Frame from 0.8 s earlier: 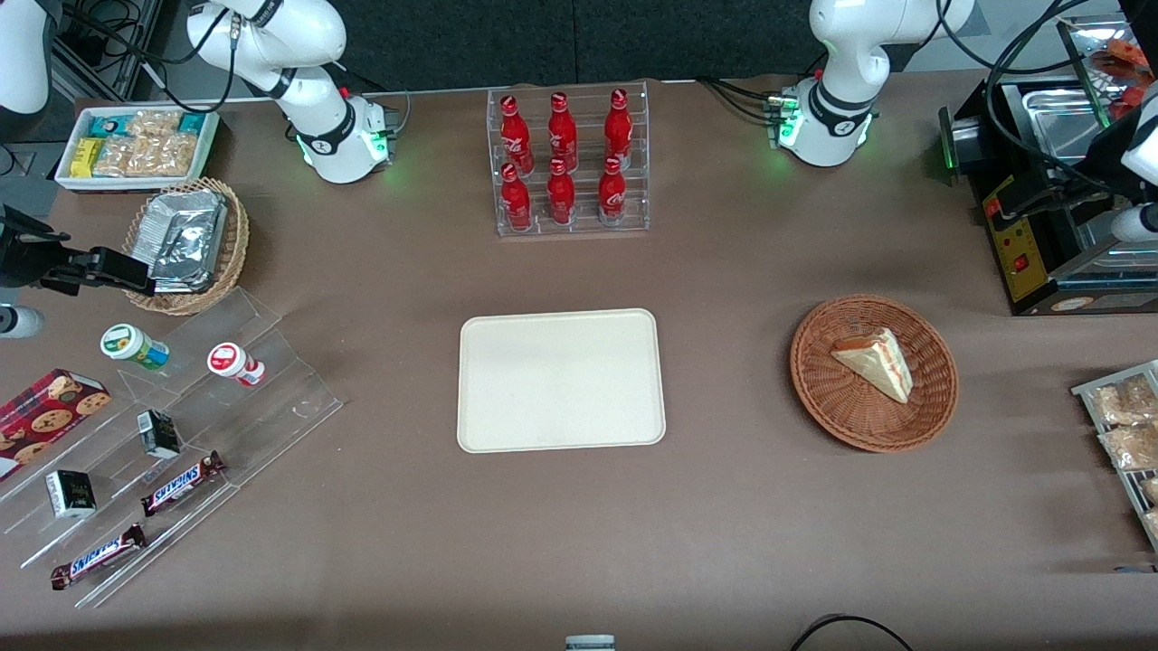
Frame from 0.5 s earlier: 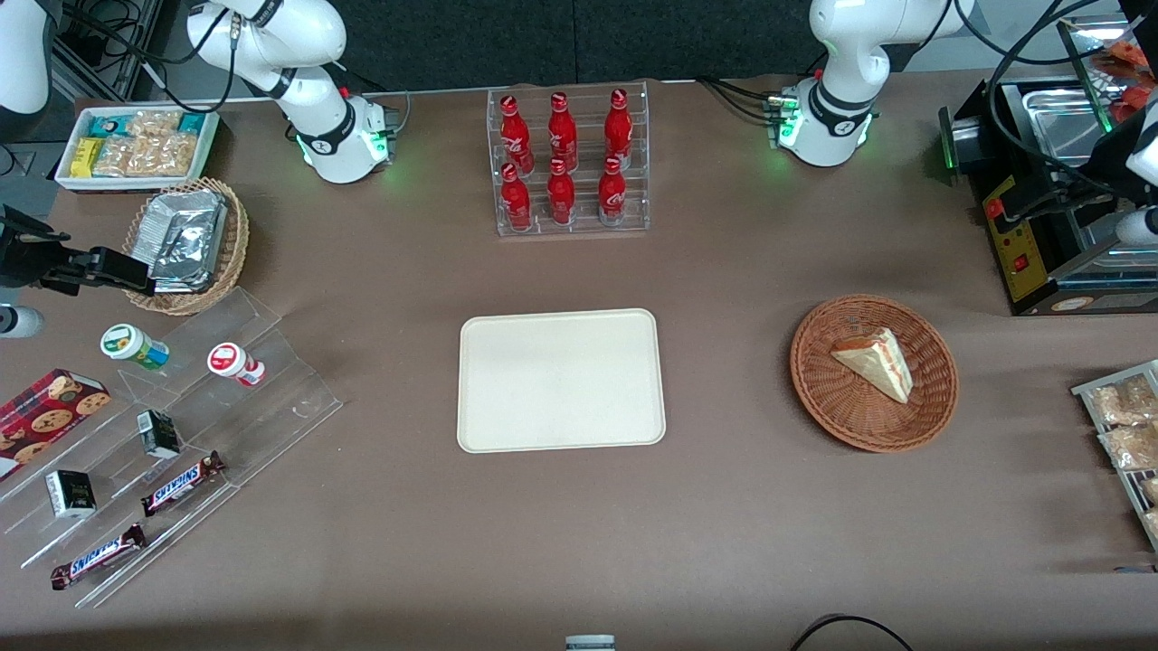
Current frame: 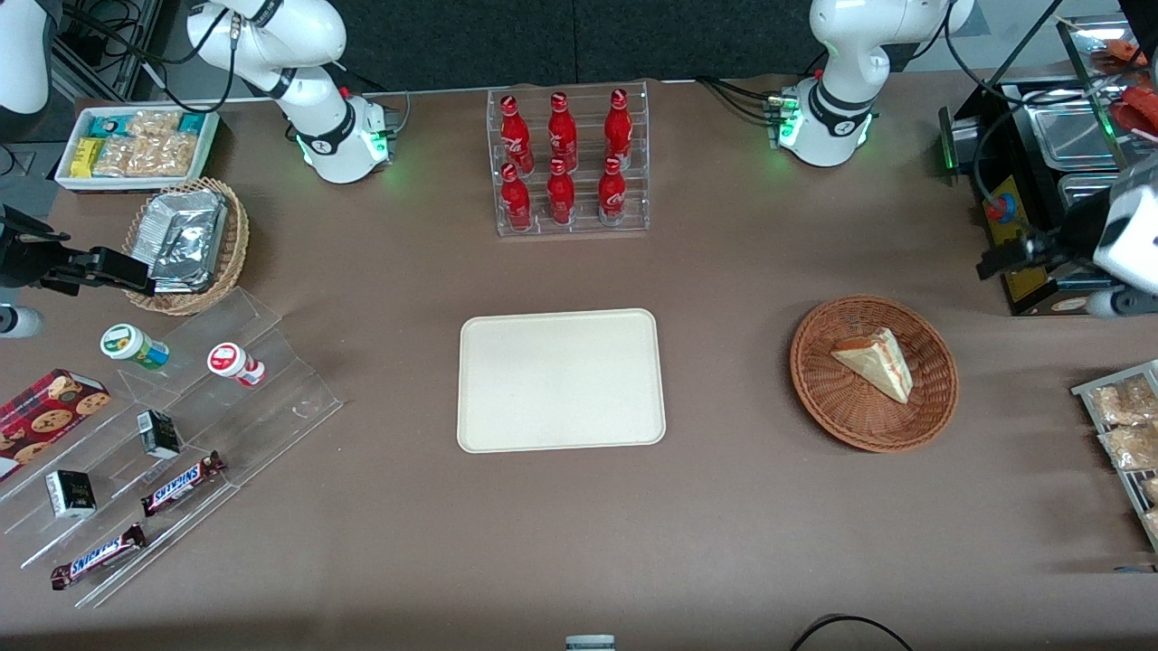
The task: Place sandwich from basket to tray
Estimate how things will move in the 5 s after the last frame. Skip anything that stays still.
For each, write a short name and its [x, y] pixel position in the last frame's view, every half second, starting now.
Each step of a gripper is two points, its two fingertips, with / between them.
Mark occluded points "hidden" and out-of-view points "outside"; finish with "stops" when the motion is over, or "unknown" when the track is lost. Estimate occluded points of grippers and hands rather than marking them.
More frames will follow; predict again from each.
triangular sandwich: [876, 363] [876, 363] [876, 363] [876, 363] [876, 363] [873, 365] [864, 352] [813, 345] [722, 348] [654, 354] [614, 364]
gripper: [982, 273]/[1047, 260] [940, 341]/[979, 303] [899, 358]/[924, 317] [882, 355]/[903, 316] [877, 358]/[895, 320] [866, 358]/[875, 338] [859, 342]/[866, 333] [808, 308]/[815, 303] [718, 300]/[726, 297] [633, 317]/[642, 315] [599, 333]/[607, 332]

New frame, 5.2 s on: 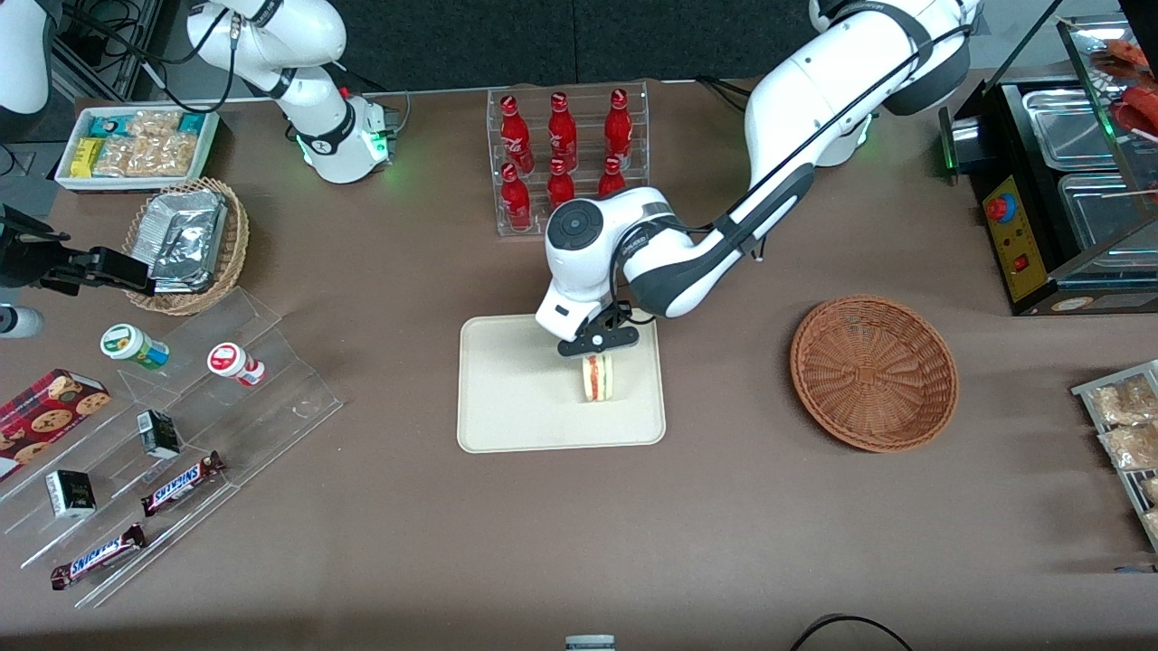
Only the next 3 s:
gripper: [592, 338]/[599, 336] [587, 345]/[594, 344] [572, 355]/[608, 346] [611, 338]/[665, 315] [740, 293]/[803, 266] [869, 269]/[941, 249] [1002, 204]/[1078, 193]

